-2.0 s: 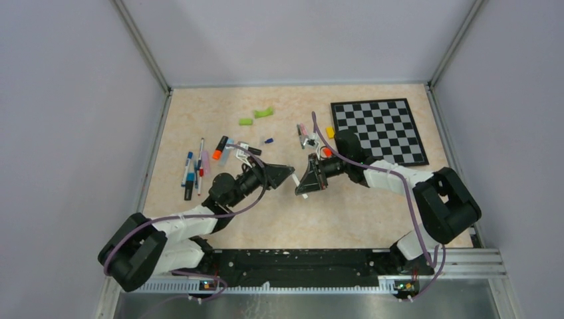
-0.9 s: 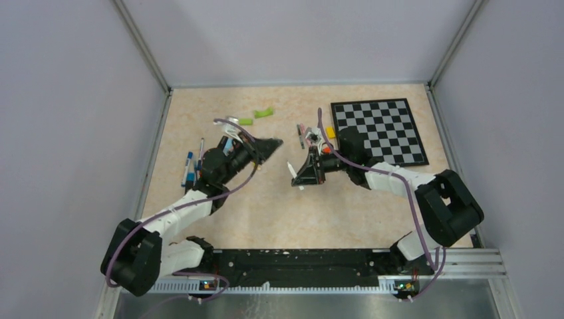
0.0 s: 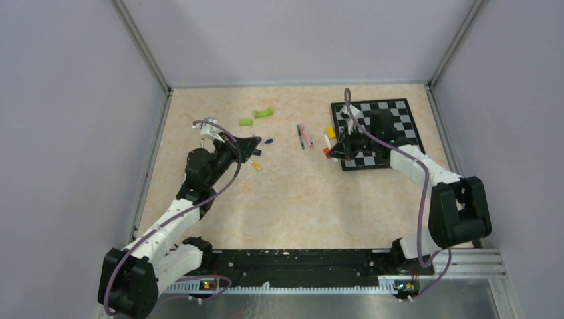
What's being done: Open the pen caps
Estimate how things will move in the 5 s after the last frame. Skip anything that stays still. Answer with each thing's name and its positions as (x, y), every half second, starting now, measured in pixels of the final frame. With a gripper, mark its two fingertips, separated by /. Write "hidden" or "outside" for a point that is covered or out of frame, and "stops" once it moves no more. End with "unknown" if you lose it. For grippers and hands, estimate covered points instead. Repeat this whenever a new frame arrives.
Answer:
white marker body: (330, 147) (323, 133) (314, 136) stops
small grey pen cap: (257, 137) (258, 158) (260, 164) (263, 163) hidden hidden (279, 141) stops
robot's left gripper: (259, 137)/(259, 137) (258, 161)/(258, 161) (259, 164)/(259, 164) (262, 163)/(262, 163) (272, 149)/(272, 149) (282, 145)/(283, 145) (276, 141)/(284, 142) (248, 145)/(264, 146) (233, 173)/(254, 167) (238, 162)/(258, 152) (250, 164)/(260, 159)
robot's right gripper: (327, 153)/(328, 153) (321, 135)/(322, 135) (317, 139)/(319, 138) (316, 137)/(319, 136) (329, 153)/(332, 149) (341, 170)/(347, 162) (345, 168)/(350, 161) (349, 174)/(354, 166) (351, 176)/(355, 167) stops

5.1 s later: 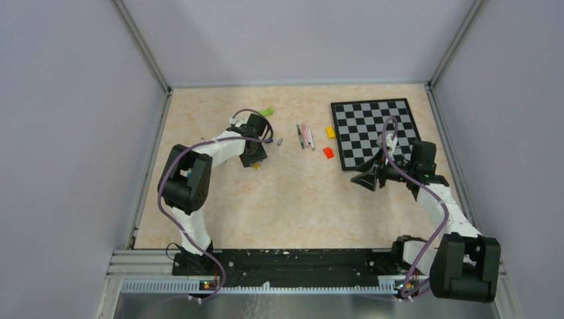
thin white pen with yellow tip: hidden hidden hidden hidden (298, 159) (308, 162) (319, 165) (327, 167) (326, 167) (325, 165) (334, 134)
small yellow pen cap: (256, 166) (256, 168) (264, 169) (279, 172) (293, 174) (304, 175) (315, 177) (323, 178) (322, 179) (321, 175) (311, 192)
robot's left gripper: (251, 164)/(260, 160) (251, 169)/(257, 166) (253, 169)/(254, 169) (256, 172)/(257, 172) (293, 177)/(293, 177) (315, 178)/(315, 179) (322, 181)/(323, 181) (323, 179)/(326, 183) (319, 175)/(326, 185) (326, 186)/(326, 186) (317, 186)/(317, 186)
robot's right gripper: (351, 178)/(355, 169) (351, 178)/(355, 169) (351, 178)/(355, 169) (351, 178)/(355, 169) (349, 179)/(351, 170) (334, 167)/(335, 159) (325, 165)/(326, 162) (323, 164)/(323, 163) (322, 163)/(322, 163) (322, 163)/(322, 163) (327, 140)/(327, 140)

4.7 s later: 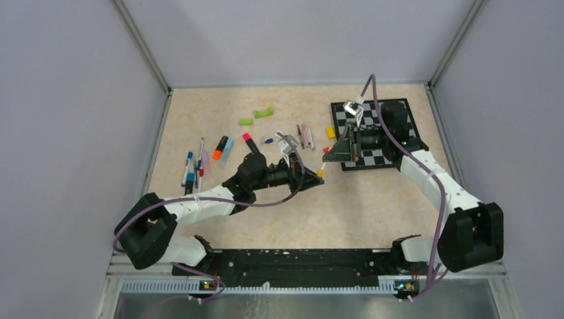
thin white pen with yellow tip: (324, 163) (336, 130) (337, 135) (324, 141) stops
small yellow pen cap: (320, 174) (305, 192) (286, 174) (273, 167) (269, 164) (272, 162) (275, 159) (279, 156) hidden (288, 147) (288, 147)
robot's left gripper: (323, 182)/(323, 182) (308, 206)/(308, 206) (286, 179)/(286, 179) (276, 173)/(276, 173) (272, 170)/(272, 170) (271, 172)/(271, 172) (272, 172)/(272, 172) (279, 161)/(279, 161) (290, 151)/(290, 151) (285, 146)/(291, 147) (281, 140)/(287, 141)
robot's right gripper: (323, 157)/(323, 156) (334, 123)/(334, 123) (336, 134)/(336, 134) (322, 141)/(322, 140) (317, 140)/(318, 140) (314, 138)/(317, 137) (316, 136)/(320, 135) (330, 155)/(333, 152) (351, 165)/(354, 161) stops

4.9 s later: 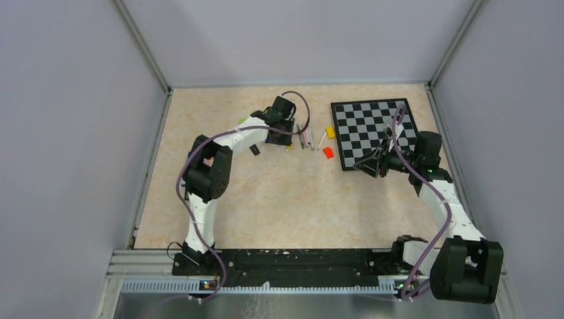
black highlighter with pink tip: (253, 146) (253, 146) (253, 146) (253, 147) (255, 149) (257, 151) (279, 166) (315, 157) (319, 158) (321, 156) (323, 161)
pink highlighter cap: hidden hidden hidden hidden hidden (259, 137) (280, 150) (314, 140) (316, 141) (313, 143) (314, 149)
robot's left gripper: (283, 144)/(289, 144) (253, 132)/(274, 134) (241, 138)/(261, 134) (244, 147)/(256, 144) (248, 147)/(252, 145) (245, 149)/(249, 148) (281, 163)/(284, 163) (316, 153)/(320, 152) (320, 154)/(324, 153) (319, 155)/(323, 153) (302, 155)/(320, 157)
robot's right gripper: (354, 164)/(357, 160) (355, 165)/(357, 161) (356, 164)/(359, 160) (356, 165)/(358, 162) (356, 165)/(358, 162) (355, 169)/(358, 165) (344, 175)/(345, 160) (326, 176)/(330, 160) (320, 166)/(326, 157) (319, 162)/(320, 161) (325, 170)/(326, 169)

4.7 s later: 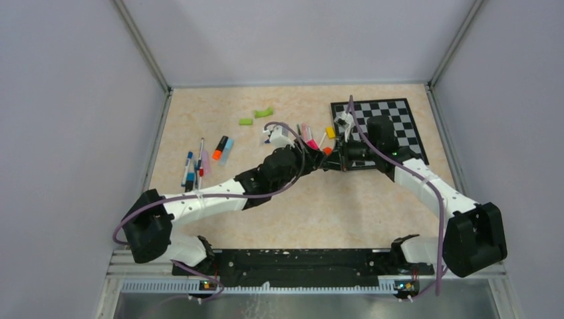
black highlighter with pink tip: (322, 156) (325, 166) (328, 176) (330, 179) (330, 179) (328, 180) (325, 182) (323, 183) (320, 178) (316, 173) (312, 170)
pink highlighter cap: (312, 145) (316, 154) (320, 163) (322, 166) (322, 166) (302, 151) (276, 132) (255, 118) (256, 136) (257, 154) (258, 167)
robot's left gripper: (316, 157)/(325, 153) (296, 150)/(312, 158) (314, 160)/(324, 172) (326, 168)/(328, 171) (327, 169)/(327, 169) (322, 162)/(322, 162) (277, 114)/(277, 114) (262, 123)/(262, 123) (262, 163)/(262, 163) (259, 168)/(259, 168) (258, 167)/(260, 167)
robot's right gripper: (320, 164)/(320, 163) (327, 181)/(327, 181) (328, 186)/(328, 185) (328, 186)/(328, 185) (328, 186)/(328, 186) (324, 184)/(324, 183) (322, 196)/(322, 196) (328, 188)/(328, 187) (331, 184)/(332, 183) (323, 179)/(323, 179) (310, 176)/(311, 176)

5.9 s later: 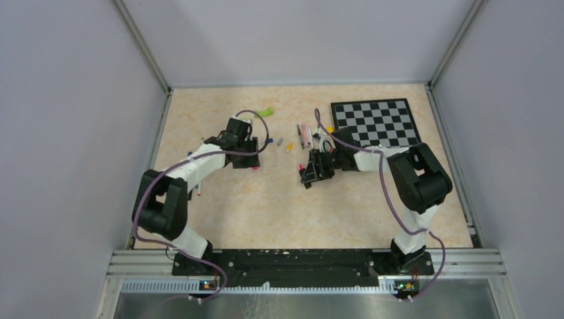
black highlighter with orange cap: hidden hidden (219, 147) (219, 147) (219, 147) (219, 148) (219, 148) (218, 147) (222, 143) (254, 149) (298, 173)
robot's left gripper: (248, 166)/(259, 165) (233, 150)/(252, 151) (216, 149)/(232, 149) (210, 147)/(219, 146) (215, 148)/(223, 148) (216, 150)/(222, 150) (216, 151)/(223, 151) (217, 151)/(221, 151) (214, 141)/(218, 141) (251, 154)/(254, 154) (308, 184)/(310, 184)
robot's right gripper: (301, 181)/(308, 181) (309, 179)/(317, 170) (332, 183)/(338, 170) (332, 183)/(337, 169) (332, 183)/(336, 170) (332, 184)/(336, 171) (332, 184)/(336, 171) (332, 184)/(336, 171) (335, 186)/(338, 172) (343, 197)/(340, 174) (348, 185)/(341, 160)

